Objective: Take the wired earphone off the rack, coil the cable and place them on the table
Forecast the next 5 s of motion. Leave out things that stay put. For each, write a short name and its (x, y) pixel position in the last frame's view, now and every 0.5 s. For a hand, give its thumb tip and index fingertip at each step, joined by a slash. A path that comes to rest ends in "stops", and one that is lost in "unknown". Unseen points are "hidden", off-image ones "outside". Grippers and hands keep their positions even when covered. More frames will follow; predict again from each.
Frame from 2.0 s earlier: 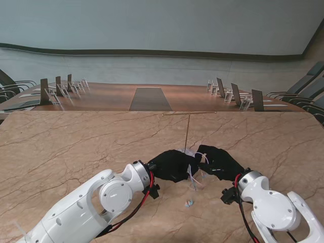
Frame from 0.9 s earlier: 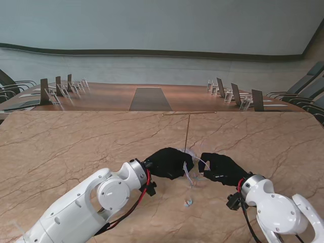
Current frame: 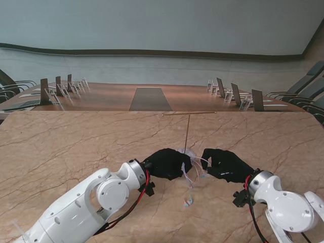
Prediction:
pink and blue wired earphones: (192, 176) (192, 177) (192, 176) (192, 175) (192, 174) (192, 173) (191, 172) (191, 171) (191, 169) (192, 168) (194, 168)
left black-gloved robot hand: (189, 165)/(191, 162) (190, 168)/(191, 165) (191, 168)/(193, 164) (192, 165)/(194, 161) (192, 163)/(194, 160) (190, 163)/(193, 159) (190, 161)/(192, 158) (189, 159)/(191, 155) (190, 157)/(192, 153) (192, 154)/(194, 150) (194, 154)/(196, 150)
right black-gloved robot hand: (207, 170)/(204, 168) (201, 166)/(199, 163) (198, 165)/(195, 162) (197, 164)/(195, 159) (196, 163)/(195, 158) (195, 163)/(193, 158) (194, 164)/(192, 158) (193, 163)/(192, 157) (193, 163)/(192, 156) (195, 163)/(193, 156) (196, 165)/(195, 157)

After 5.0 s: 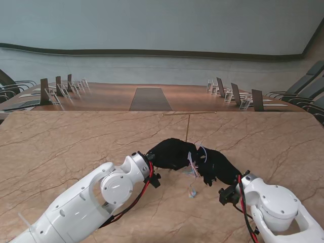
pink and blue wired earphones: (194, 168) (192, 167) (189, 166) (190, 167) (190, 166) (186, 166) (182, 163) (178, 156) stops
left black-gloved robot hand: (194, 154)/(196, 150) (194, 152)/(196, 149) (193, 150)/(195, 147) (191, 150)/(194, 150) (190, 150)/(193, 150) (189, 150)/(192, 150) (185, 145)/(188, 145) (180, 138)/(183, 137) (180, 137)/(183, 136) (180, 138)/(183, 137) (180, 139)/(183, 138)
right black-gloved robot hand: (196, 165)/(195, 157) (195, 165)/(193, 154) (194, 162)/(193, 151) (196, 162)/(193, 151) (196, 160)/(194, 149) (200, 160)/(195, 148) (201, 169)/(197, 166) (193, 183)/(189, 182) (180, 189)/(173, 185) (176, 186)/(170, 178) (175, 180)/(171, 170)

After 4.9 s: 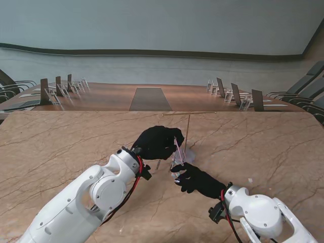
right black-gloved robot hand: (175, 181)/(171, 171) (174, 175)/(173, 165) (173, 171)/(174, 159) (172, 169)/(174, 159) (172, 167)/(175, 158) (173, 166)/(175, 158) (174, 168)/(175, 161) (175, 170)/(175, 164) (176, 173)/(175, 168) (181, 178)/(180, 174) (185, 181)/(183, 177)

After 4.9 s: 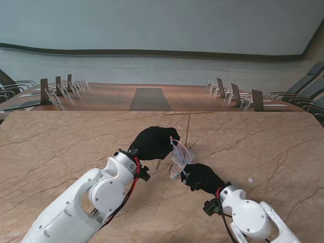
pink and blue wired earphones: (180, 157) (175, 158) (167, 165) (147, 175) (148, 179) (154, 184) (161, 189) (167, 191) (173, 191) (177, 192) (179, 194)
left black-gloved robot hand: (175, 139)/(179, 138) (173, 139)/(178, 138) (166, 145)/(170, 144) (146, 156)/(150, 154) (146, 163)/(150, 161) (156, 169)/(160, 168) (169, 175)/(173, 174) (177, 178)/(181, 177) (184, 179)/(188, 177) (187, 182)/(192, 177) (187, 185)/(192, 175)
right black-gloved robot hand: (184, 181)/(182, 176) (188, 183)/(186, 179) (196, 177)/(194, 171) (204, 176)/(202, 168) (204, 175)/(202, 166) (201, 173)/(199, 165) (199, 173)/(196, 164) (200, 172)/(198, 164) (203, 173)/(201, 164) stops

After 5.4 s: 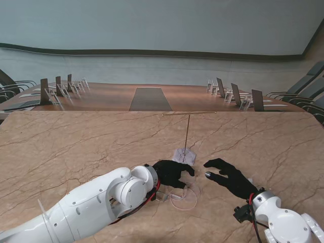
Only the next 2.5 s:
left black-gloved robot hand: (185, 186)/(193, 175) (183, 181)/(189, 171) (173, 178)/(176, 167) (165, 182)/(164, 167) (158, 186)/(155, 169) (155, 188)/(152, 170)
right black-gloved robot hand: (206, 174)/(204, 166) (206, 175)/(204, 166) (206, 176)/(204, 167) (205, 180)/(203, 168) (205, 186)/(202, 170) (205, 188)/(203, 171)

